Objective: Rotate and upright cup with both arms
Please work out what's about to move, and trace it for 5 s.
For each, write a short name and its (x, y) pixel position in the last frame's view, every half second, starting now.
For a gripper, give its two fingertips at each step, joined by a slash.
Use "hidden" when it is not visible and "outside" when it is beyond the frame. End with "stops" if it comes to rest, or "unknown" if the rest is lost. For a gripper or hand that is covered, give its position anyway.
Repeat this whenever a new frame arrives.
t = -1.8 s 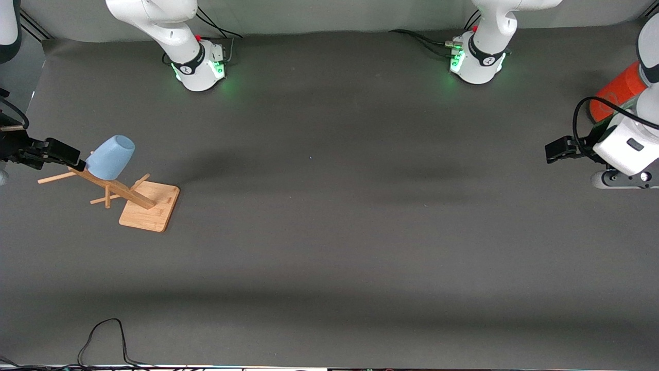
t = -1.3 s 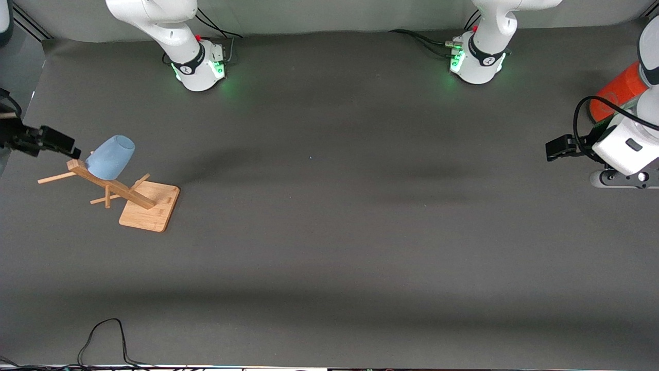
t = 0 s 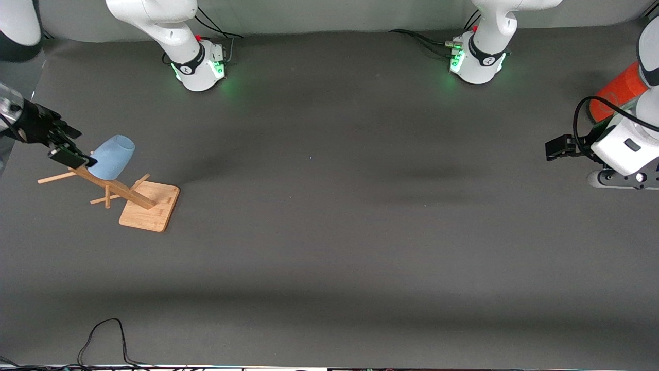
light blue cup: (110, 158) (110, 158) (111, 158) (113, 157) (123, 141) (170, 119) (242, 123) (308, 149) (361, 171) (364, 178) (365, 180)
robot's right gripper: (80, 137)/(94, 163) (96, 148)/(108, 174) (106, 152)/(116, 177) (108, 155)/(117, 176) (113, 137)/(125, 158) (160, 110)/(173, 132) (251, 111)/(262, 136) (335, 145)/(341, 170) (354, 164)/(354, 186) (359, 171)/(358, 191) (359, 170)/(358, 194)

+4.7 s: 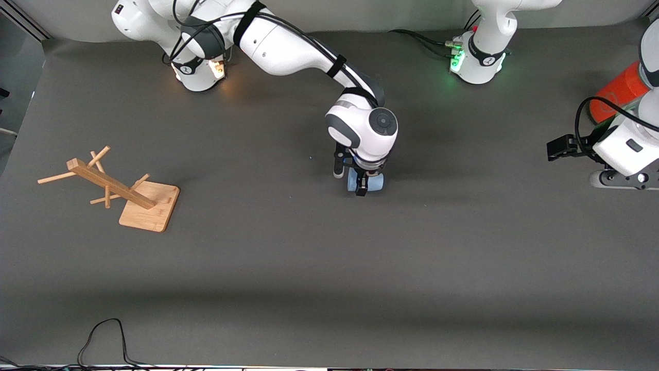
robot's left gripper: (551, 157)/(595, 158) (551, 157)/(595, 158) (551, 157)/(594, 158) (535, 153)/(579, 156) (474, 148)/(518, 147) (386, 153)/(423, 148) (358, 165)/(385, 168) (349, 176)/(372, 184) (346, 178)/(366, 187) (348, 175)/(367, 185) (356, 176)/(368, 182)
robot's right gripper: (359, 170)/(358, 192) (361, 170)/(360, 194) (357, 150)/(357, 179) (259, 135)/(269, 169) (142, 134)/(167, 157) (70, 151)/(105, 158) (47, 161)/(85, 164) (49, 162)/(87, 164) (47, 163)/(86, 163) stops

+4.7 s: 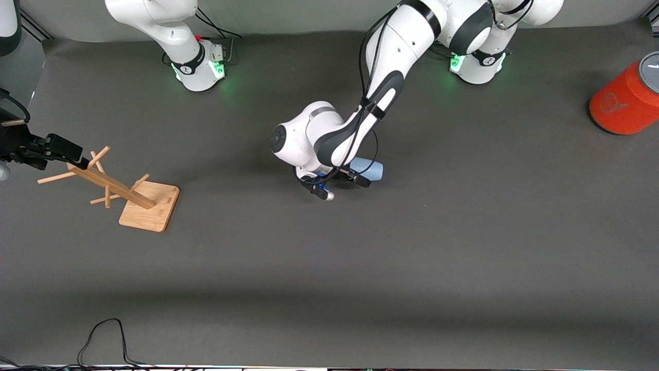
light blue cup: (364, 169) (370, 168) (379, 168) (414, 166) (448, 163) (429, 175) (385, 192) (371, 196) (362, 198) stops
robot's left gripper: (350, 173)/(368, 183) (363, 178)/(368, 181) (377, 177)/(378, 177) (434, 180)/(437, 180) (481, 168)/(484, 169) (451, 188)/(454, 189) (394, 197)/(396, 198) (368, 203)/(370, 203) (365, 204)/(367, 204) (361, 204)/(370, 203) (353, 203)/(381, 202)

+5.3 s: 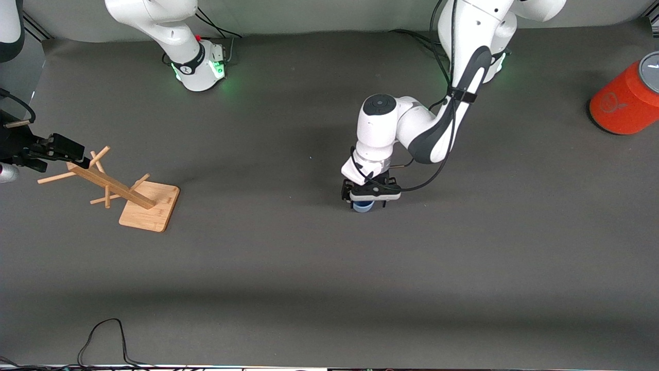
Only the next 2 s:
robot's left gripper: (352, 206)/(381, 205) (366, 210)/(397, 207) (401, 210)/(437, 208) (480, 194)/(522, 193) (526, 158)/(570, 154)

